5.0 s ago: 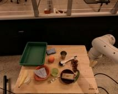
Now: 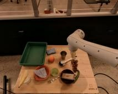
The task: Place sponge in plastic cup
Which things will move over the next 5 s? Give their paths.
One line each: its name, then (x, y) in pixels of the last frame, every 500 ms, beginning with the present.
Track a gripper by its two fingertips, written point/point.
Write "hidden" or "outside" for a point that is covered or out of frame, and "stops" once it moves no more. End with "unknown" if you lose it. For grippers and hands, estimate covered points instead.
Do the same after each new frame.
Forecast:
robot's right gripper: (72, 59)/(68, 47) (71, 57)/(67, 46) (70, 56)/(66, 45) (69, 55)/(65, 44) (68, 53)/(63, 43) (67, 52)/(61, 42) (66, 51)/(60, 42) (64, 51)/(58, 41) (64, 50)/(58, 41) (62, 50)/(56, 41) (60, 50)/(54, 40)

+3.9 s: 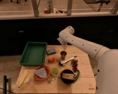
robot's right gripper: (64, 50)/(58, 41) (63, 50)/(57, 41) (61, 50)/(55, 40) (58, 50)/(53, 40) (56, 51)/(51, 42) (54, 53)/(50, 44) (54, 54)/(50, 45) (53, 55)/(50, 46) (53, 55)/(50, 47) (53, 56)/(50, 48) (53, 56)/(50, 49)

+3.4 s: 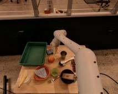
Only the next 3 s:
robot's right gripper: (53, 55)/(50, 46) (53, 55)/(50, 47) (53, 56)/(50, 48) (53, 56)/(50, 48) (53, 57)/(50, 50) (51, 56)/(50, 53) (52, 53)/(52, 53)

